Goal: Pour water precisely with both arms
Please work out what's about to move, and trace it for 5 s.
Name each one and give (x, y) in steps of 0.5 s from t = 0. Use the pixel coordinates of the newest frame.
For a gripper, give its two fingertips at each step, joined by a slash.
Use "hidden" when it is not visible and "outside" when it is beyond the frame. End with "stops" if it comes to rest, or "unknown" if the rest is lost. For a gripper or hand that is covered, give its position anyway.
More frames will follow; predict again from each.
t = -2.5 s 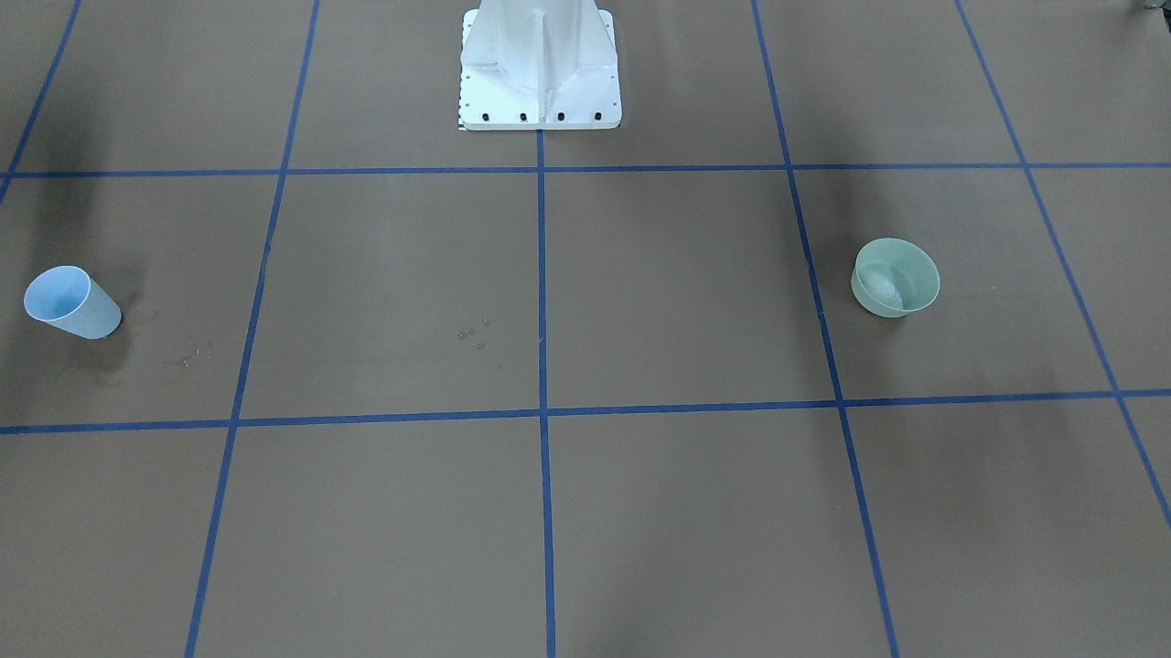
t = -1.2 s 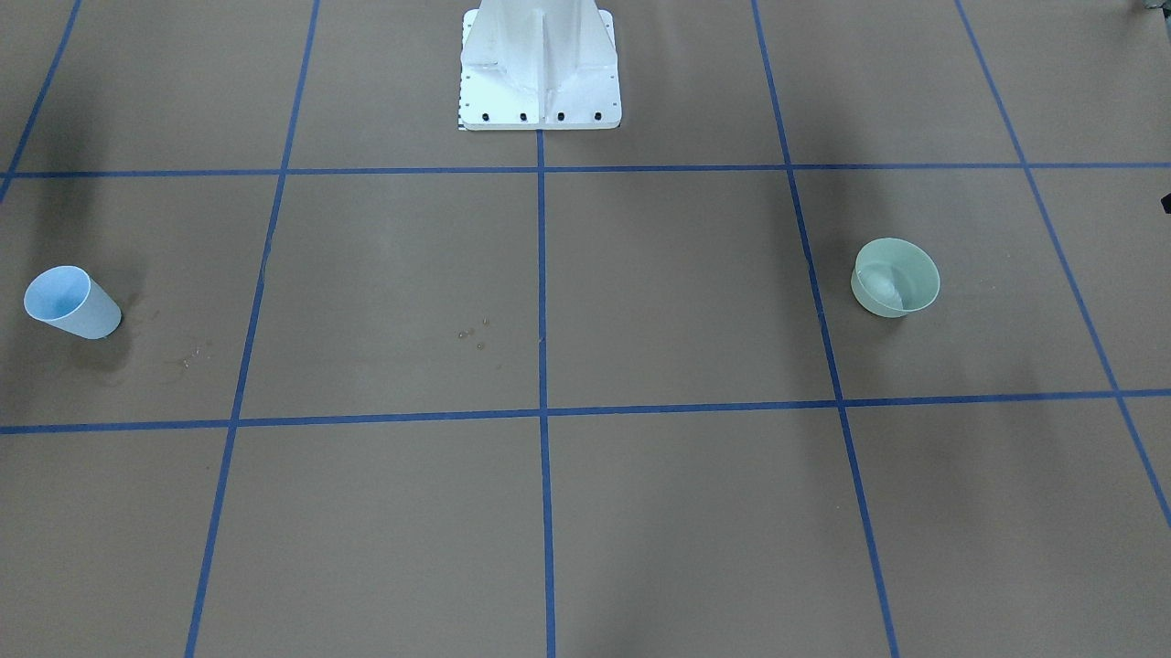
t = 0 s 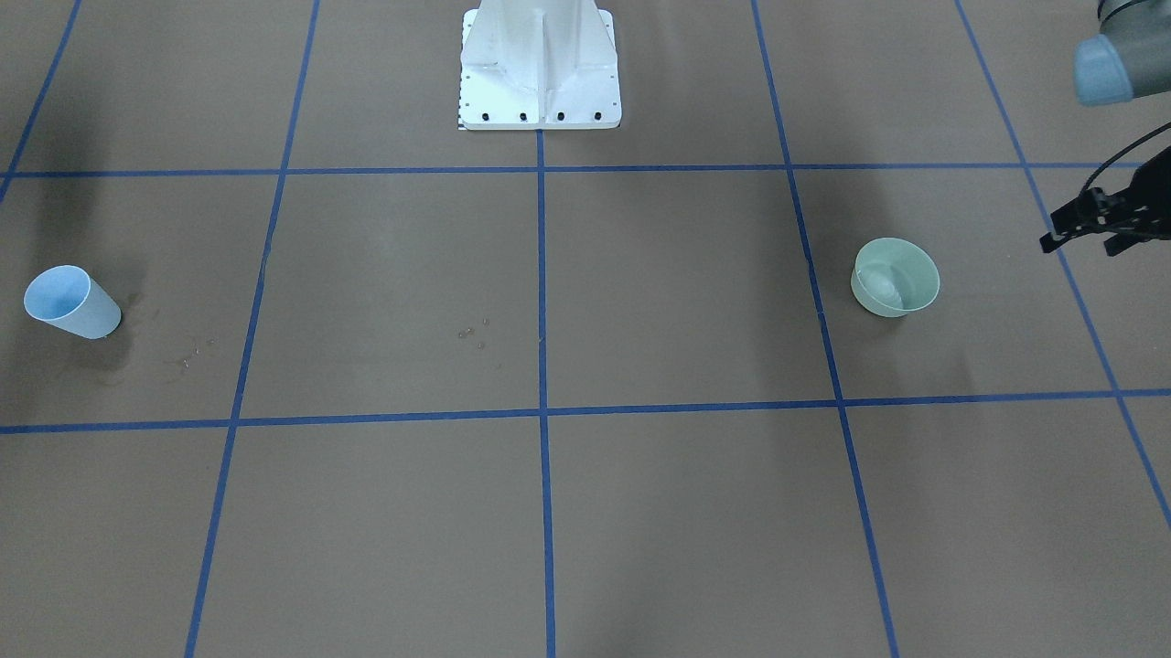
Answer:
pale green bowl: (895, 278) (895, 278) (895, 278) (881, 277) (838, 276) (682, 275) (613, 286) (575, 301) (537, 316) stops
robot's left gripper: (1089, 251)/(1028, 249) (997, 260)/(939, 255) (968, 272)/(912, 266) (932, 275)/(920, 274) (886, 276)/(884, 276) (740, 268)/(739, 268) (619, 277)/(617, 277) (584, 302)/(582, 302) (579, 305)/(578, 306) (584, 307)/(577, 309) (611, 283)/(556, 298)

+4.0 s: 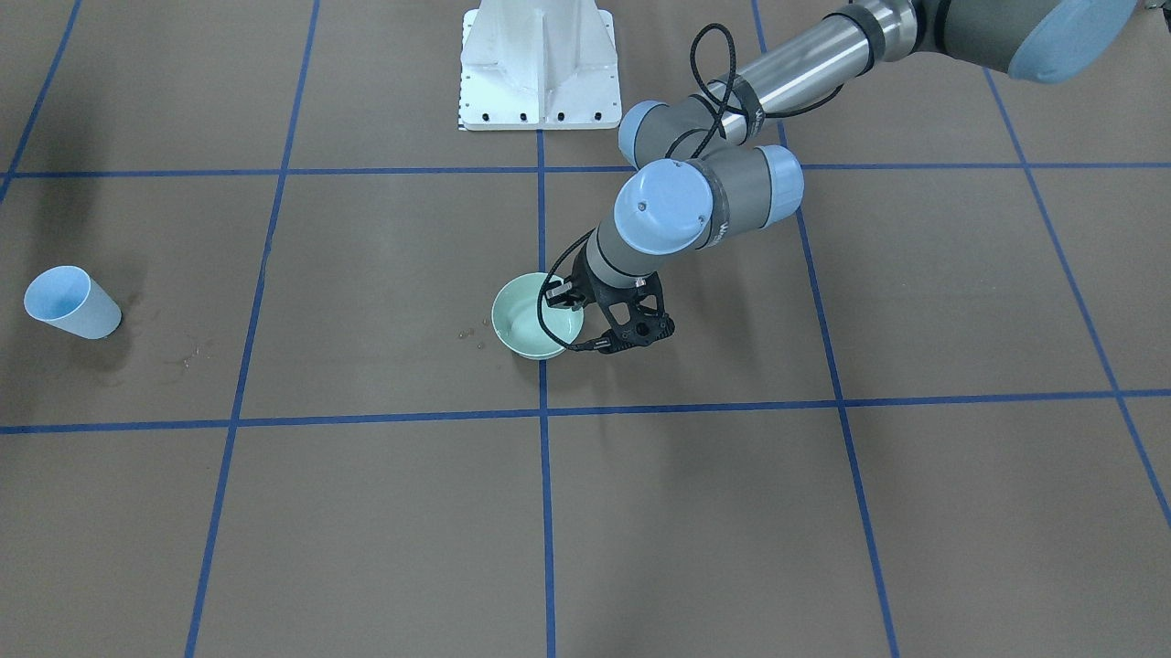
robot's left gripper: (579, 305)/(578, 306) (584, 306)/(576, 309) (612, 282)/(557, 298) (690, 232)/(633, 247) (735, 226)/(680, 239) (738, 229)/(684, 242) stops
robot's right gripper: outside outside outside (15, 234)/outside (35, 223)/outside (47, 241)/outside (61, 250)/outside (80, 257)/(15, 291) (96, 266)/(32, 300) (108, 285)/(44, 319) (115, 291)/(53, 324)

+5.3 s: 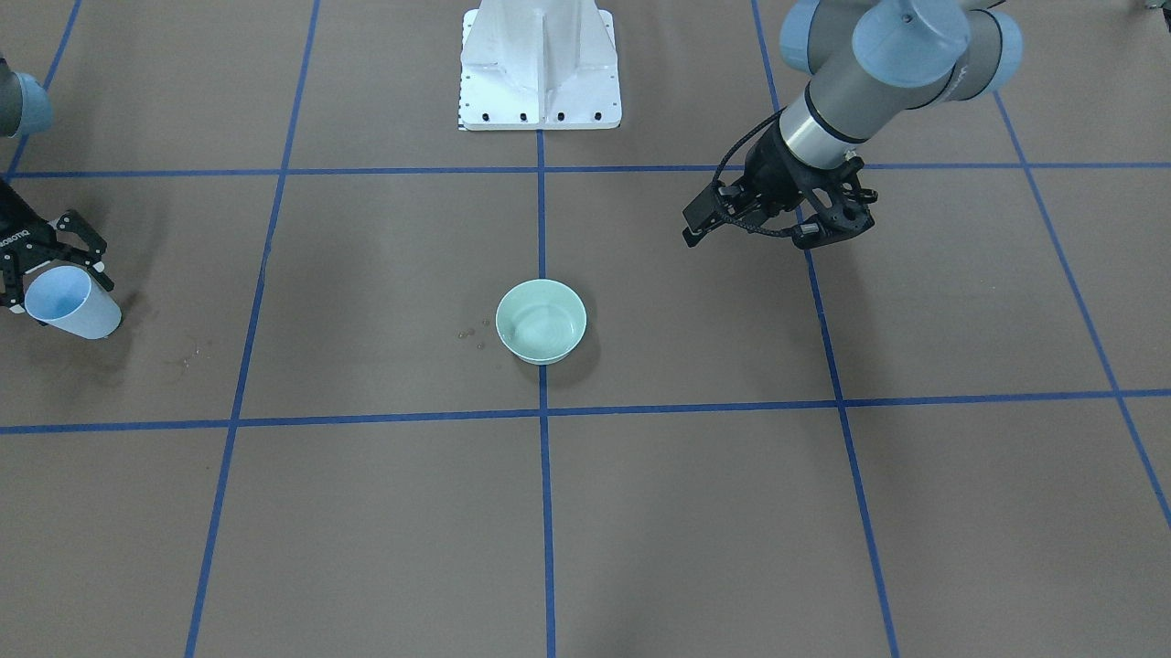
light blue cup: (73, 302) (78, 303) (119, 305) (165, 307) (319, 290) (389, 288) (443, 288) (479, 289) (481, 289) (481, 287) (483, 278)
robot's left gripper: (742, 232)/(687, 245) (743, 232)/(688, 245) (745, 233)/(690, 247) (752, 238)/(697, 252) (771, 253)/(718, 270) (798, 274)/(744, 292) (804, 279)/(750, 298) (806, 279)/(753, 298) (809, 282)/(755, 301) (810, 283)/(757, 302) (817, 286)/(765, 306)
robot's right gripper: (116, 293)/(58, 325) (114, 297)/(64, 324) (137, 306)/(90, 332) (201, 308)/(147, 329) (351, 292)/(298, 311) (463, 268)/(417, 286) (492, 276)/(454, 296) (491, 275)/(462, 301) (496, 273)/(476, 304) (497, 273)/(481, 306) (490, 261)/(477, 294)

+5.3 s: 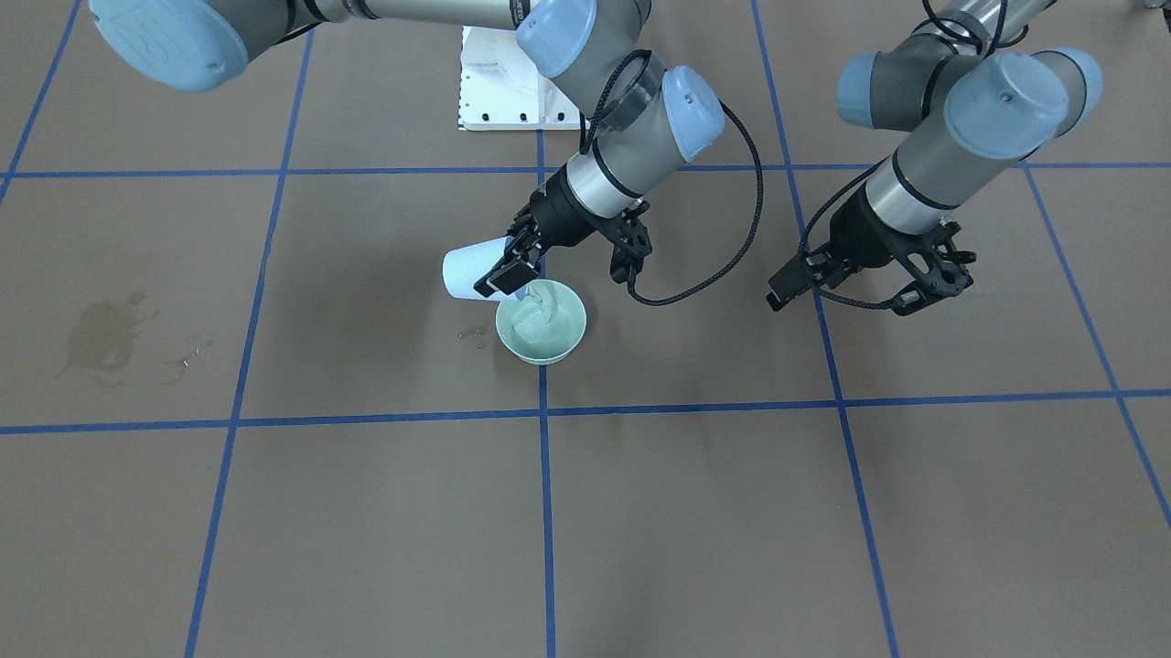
light blue cup: (485, 271) (477, 266) (473, 262) (475, 258) (435, 264) (336, 282) (258, 289) (188, 292) (126, 295) (92, 298) (57, 301)
robot's left gripper: (822, 285)/(770, 306) (823, 285)/(771, 306) (826, 285)/(774, 306) (826, 285)/(775, 306) (827, 283)/(775, 304) (820, 279)/(768, 299) (809, 275)/(756, 295) stops
robot's right gripper: (494, 256)/(482, 289) (487, 246)/(477, 279) (476, 247)/(467, 279) (479, 243)/(469, 274) (488, 247)/(470, 276) (378, 270)/(338, 297) (256, 279)/(199, 298) (221, 297)/(160, 301) (170, 299)/(112, 301) (136, 309)/(84, 311) (91, 308)/(39, 310)

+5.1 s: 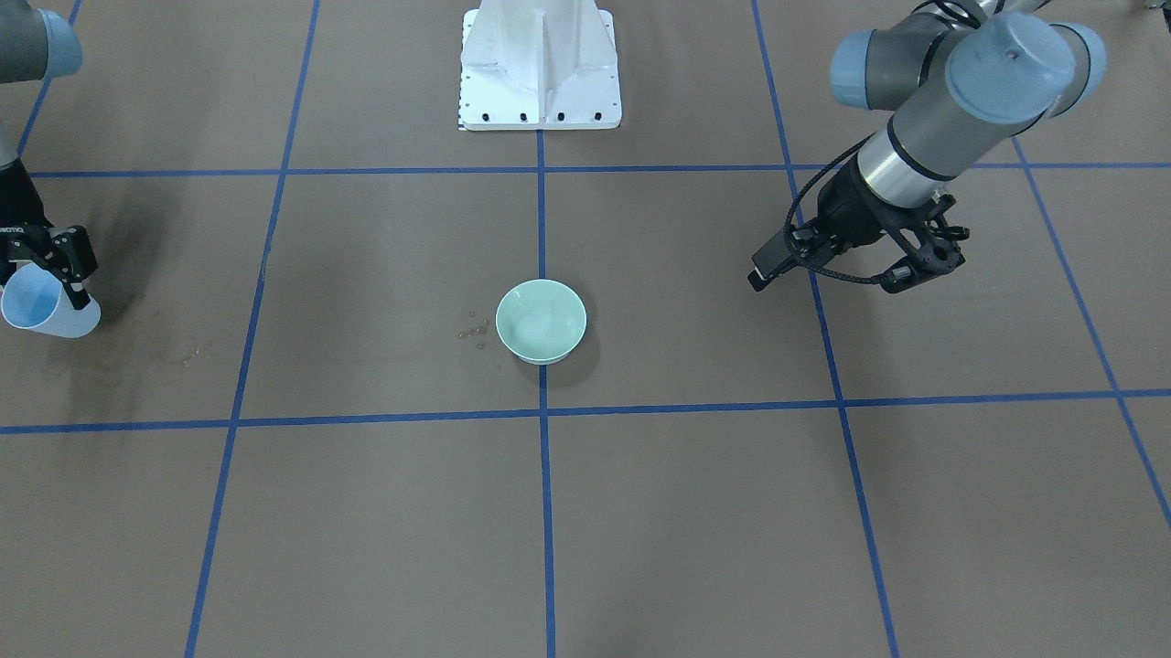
pale green bowl: (540, 322) (540, 322) (540, 322) (540, 322) (540, 322) (540, 322) (540, 322) (540, 322) (540, 322) (583, 314) (682, 297)
light blue cup: (49, 302) (64, 303) (75, 300) (85, 297) stops
robot's left gripper: (805, 269)/(752, 289) (803, 265)/(750, 284) (804, 265)/(751, 284) (804, 265)/(751, 284) (804, 265)/(751, 284) (800, 266)/(747, 286) (716, 266)/(658, 283) (631, 283)/(572, 297) (610, 298)/(558, 310) (589, 313)/(573, 316) (611, 315)/(609, 316)
robot's right gripper: (88, 310)/(36, 311) (99, 311)/(52, 312) (114, 310)/(67, 311) (121, 308)/(65, 308) (123, 304)/(58, 305) (112, 286)/(46, 288) (78, 279)/(9, 284) outside outside outside outside

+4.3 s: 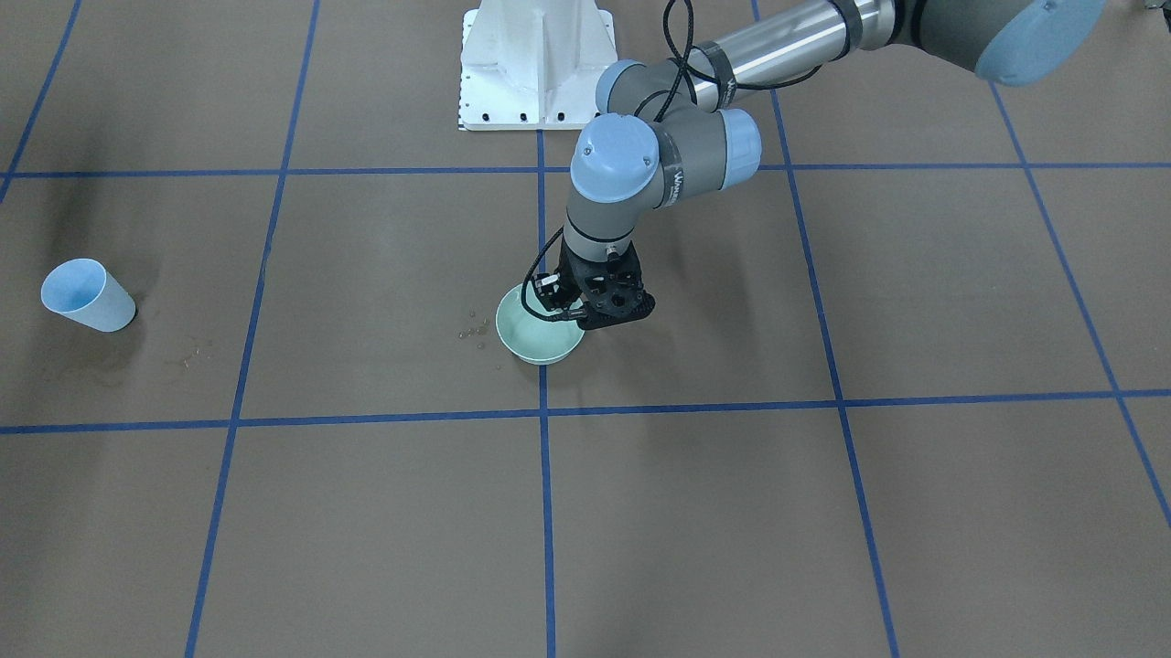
pale green bowl: (540, 322) (639, 305) (738, 288) (876, 266) (943, 261) (960, 266) (965, 273) stops
robot's left gripper: (600, 307)/(563, 315) (583, 317)/(582, 317) (712, 297)/(711, 297) (916, 269)/(914, 269) (996, 255)/(995, 255) (998, 265)/(997, 265) (1000, 266)/(996, 266) (1027, 267)/(988, 264) (1121, 264)/(1052, 259) outside/(1154, 242) outside

